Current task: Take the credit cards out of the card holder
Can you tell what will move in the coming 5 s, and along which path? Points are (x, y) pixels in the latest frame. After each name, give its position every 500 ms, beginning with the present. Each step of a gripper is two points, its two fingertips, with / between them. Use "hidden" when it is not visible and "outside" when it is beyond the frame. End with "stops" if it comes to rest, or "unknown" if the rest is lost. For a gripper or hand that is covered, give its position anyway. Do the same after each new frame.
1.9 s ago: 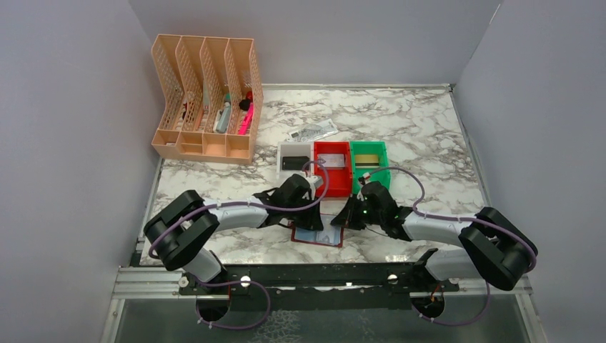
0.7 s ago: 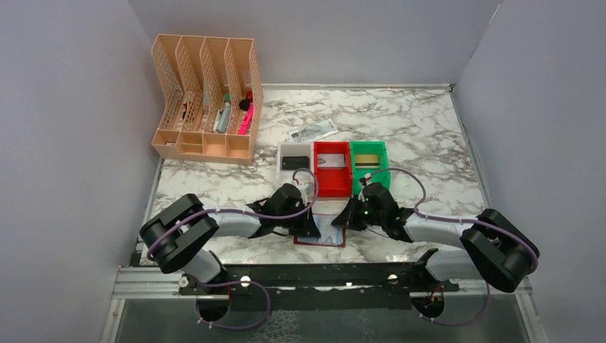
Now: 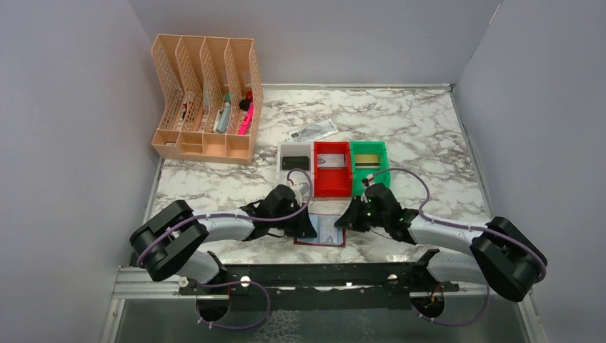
robot's right gripper: (336, 224)/(338, 225) (332, 226)/(334, 226) (331, 225)/(333, 226) (333, 226)/(334, 226) (333, 225)/(334, 226) (326, 225)/(328, 226) (324, 224)/(327, 224) (326, 223)/(328, 223) (326, 223)/(328, 223) (326, 223)/(328, 223) (320, 222)/(323, 223)

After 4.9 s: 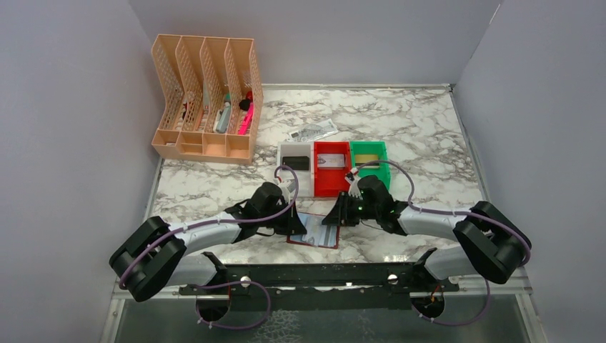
silver credit card: (302, 226) (302, 226) (302, 226) (301, 226) (301, 224) (301, 223) (301, 221) (300, 216) (304, 211) (309, 207) (315, 204)
robot's left gripper: (306, 230)/(306, 230) (306, 230)/(306, 230) (307, 229)/(307, 229) (302, 228)/(302, 228) (303, 227)/(303, 227) (305, 227)/(307, 227) (306, 228)/(306, 228) (299, 223)/(299, 223) (298, 214)/(298, 214) (304, 210)/(304, 210) (310, 209)/(310, 209)
robot's right gripper: (323, 222)/(326, 223) (319, 226)/(322, 226) (319, 225)/(322, 225) (320, 224)/(323, 225) (319, 224)/(322, 224) (315, 228)/(318, 229) (315, 227)/(318, 228) (318, 226)/(322, 227) (321, 216)/(329, 217) (324, 218)/(331, 220) (316, 211)/(319, 211)

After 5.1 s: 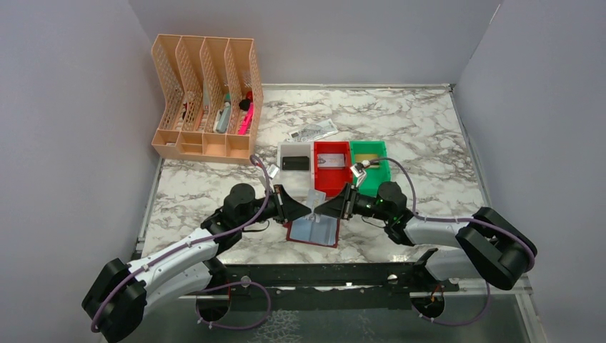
silver credit card: (315, 204) (324, 196) (333, 188) (339, 176) (341, 156) (334, 156) (329, 158) (329, 158) (330, 158) (333, 159) (335, 158)
robot's left gripper: (311, 209)/(311, 209) (312, 209)/(313, 209) (296, 205)/(310, 207) (267, 198)/(292, 202) (256, 189)/(283, 195) stops
robot's right gripper: (315, 209)/(317, 209) (319, 209)/(319, 209) (327, 204)/(327, 204) (346, 177)/(346, 177) (340, 159)/(340, 159) (339, 153)/(339, 153) (342, 156)/(342, 156) (340, 160)/(341, 158) (339, 165)/(343, 160) (339, 165)/(344, 161) (333, 169)/(334, 169)

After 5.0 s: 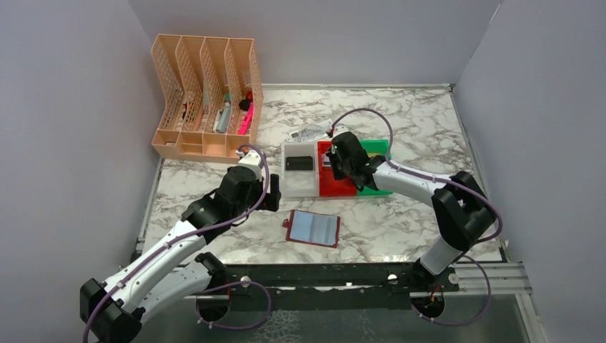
robot's left gripper: (252, 188)/(279, 194) (252, 188)/(279, 194) (252, 188)/(279, 194) (258, 191)/(284, 197) (275, 206)/(297, 209) (277, 220)/(296, 221) (282, 222)/(295, 223) (286, 224)/(293, 224) stops
robot's right gripper: (333, 170)/(334, 169) (334, 170)/(335, 169) (333, 169)/(337, 169) (333, 204)/(341, 204) (328, 222)/(334, 222) (326, 226)/(331, 227) (326, 226)/(330, 227) (327, 227)/(331, 228) (325, 222)/(328, 222) (328, 223)/(331, 223) (329, 223)/(333, 223)

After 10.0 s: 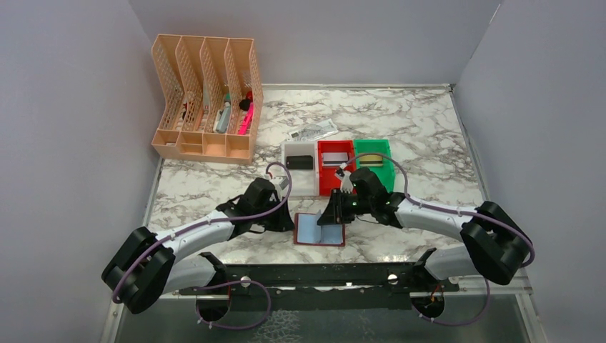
robot's left gripper: (292, 226)/(295, 227) (292, 226)/(295, 226) (288, 220)/(294, 221) (294, 210)/(302, 212) (302, 222)/(309, 224) (299, 232)/(304, 233) (300, 234)/(302, 234) (299, 233)/(301, 233) (297, 224)/(301, 224) (309, 225)/(314, 226) (312, 230)/(314, 231)

